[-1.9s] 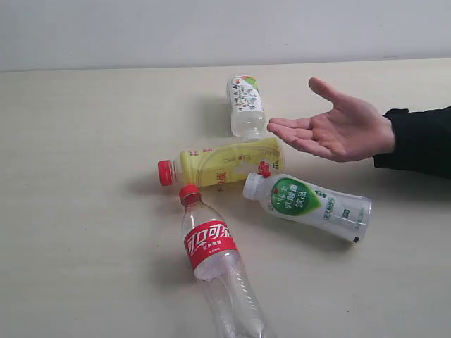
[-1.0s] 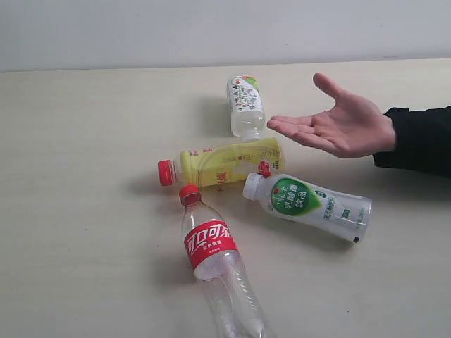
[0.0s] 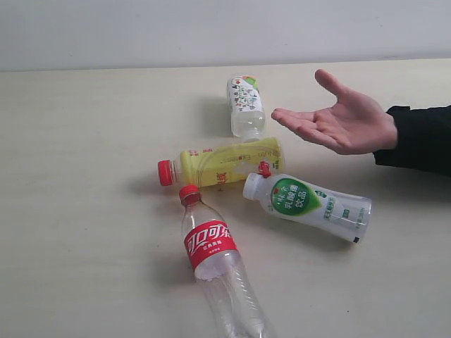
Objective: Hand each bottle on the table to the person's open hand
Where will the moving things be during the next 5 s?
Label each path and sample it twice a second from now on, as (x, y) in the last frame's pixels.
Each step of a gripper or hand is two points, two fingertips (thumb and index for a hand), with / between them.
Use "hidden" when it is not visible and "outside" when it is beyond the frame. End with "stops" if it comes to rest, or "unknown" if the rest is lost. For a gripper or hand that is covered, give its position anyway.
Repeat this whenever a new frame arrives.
robot's right gripper: outside outside (384, 180)/(384, 179) (301, 224)/(302, 223) (279, 216)/(285, 213) (244, 241)/(263, 226) (226, 275)/(264, 247) (195, 271)/(242, 239) (192, 286)/(239, 258) (191, 286)/(238, 259) (187, 287)/(241, 257)

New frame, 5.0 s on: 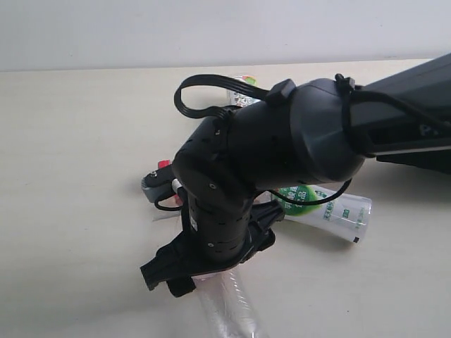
clear cola bottle with red label: (218, 268) (217, 268) (221, 268) (232, 257) (277, 211) (323, 165) (359, 129) (356, 131) (354, 132) (359, 124) hidden
person's hand: outside (310, 81)/(271, 117) (310, 82)/(271, 120) outside outside outside (330, 95)/(290, 116) (330, 93)/(290, 113) (331, 92)/(290, 111) (341, 82)/(302, 95) (384, 31)/(351, 39)
robot's right gripper: (187, 287)/(241, 257) (187, 290)/(241, 260) (201, 294)/(238, 271) (187, 272)/(228, 249) (264, 130)/(316, 113) (343, 126)/(385, 117) (327, 140)/(363, 130) (320, 142)/(368, 129) (318, 140)/(373, 125) (349, 75)/(403, 61) outside

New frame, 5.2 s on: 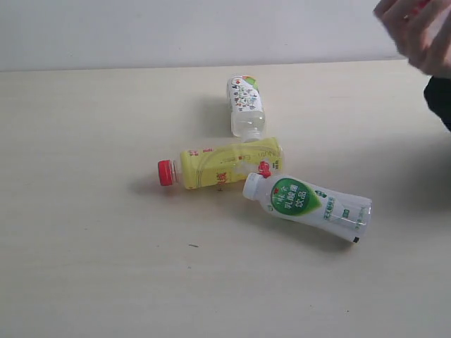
person's hand: (409, 1)/(377, 10) outside outside outside outside (370, 8)/(338, 23) (318, 73)/(273, 109) stops
robot's right gripper: outside outside outside outside outside outside outside outside (332, 156)/(333, 155) (304, 216)/(319, 176) (303, 229)/(316, 180)

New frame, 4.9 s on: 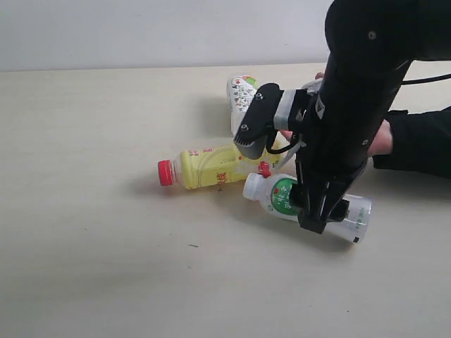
white bottle with green label: (310, 205) (310, 205) (310, 205) (311, 206) (322, 195) (352, 165) (381, 136) (391, 114) (361, 113) (337, 123) (343, 128)
person's hand: (319, 75)/(271, 111) (319, 73)/(271, 106) (318, 75)/(271, 109) (317, 76)/(271, 112) (317, 78)/(272, 114) (318, 80)/(272, 115) (318, 83)/(273, 116) (319, 85)/(274, 119) (320, 88)/(276, 123) (321, 90)/(277, 122) (321, 91)/(279, 118)
robot's right gripper: (306, 227)/(319, 179) (300, 231)/(311, 182) (289, 224)/(300, 176) (297, 224)/(308, 178) (300, 234)/(308, 193) (327, 242)/(335, 202) (334, 218)/(357, 177) (379, 106)/(429, 78) (311, 117)/(355, 105) (310, 130)/(351, 120) (311, 138)/(351, 127)

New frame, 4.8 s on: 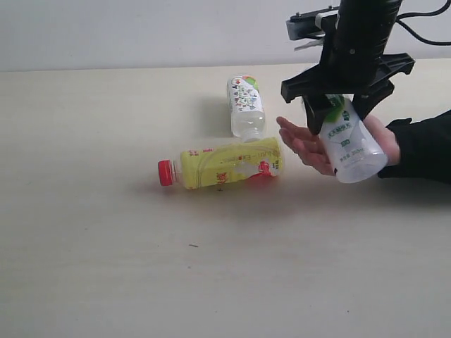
white bottle with green label: (343, 127) (344, 131) (341, 139) (336, 139) (336, 140) (367, 107) hidden hidden hidden hidden hidden
person's hand: (321, 90)/(278, 119) (321, 92)/(280, 118) (321, 94)/(281, 122) (321, 96)/(288, 118) (323, 96)/(283, 117) (360, 54)/(321, 64) outside outside outside outside outside
robot's right gripper: (312, 133)/(352, 123) (314, 138)/(355, 128) (312, 146)/(352, 136) (306, 148)/(358, 135) (311, 115)/(366, 101) (376, 15)/(396, 12) outside outside outside outside outside

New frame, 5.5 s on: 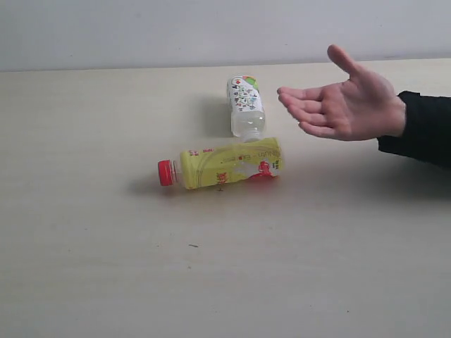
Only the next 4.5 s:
person's hand: (331, 48)/(279, 90) (316, 73)/(268, 118) (309, 87)/(266, 133) (314, 88)/(268, 137) (315, 91)/(269, 139) (312, 93)/(268, 139) (312, 93)/(269, 138) (312, 94)/(269, 137) (312, 95)/(269, 137) (311, 97)/(269, 137)
robot's right gripper: outside outside outside (372, 63)/(373, 62) (207, 124)/(207, 124) (235, 158)/(247, 138) (221, 170)/(222, 128) (228, 182)/(222, 140) (222, 183)/(215, 138) (218, 189)/(210, 145)

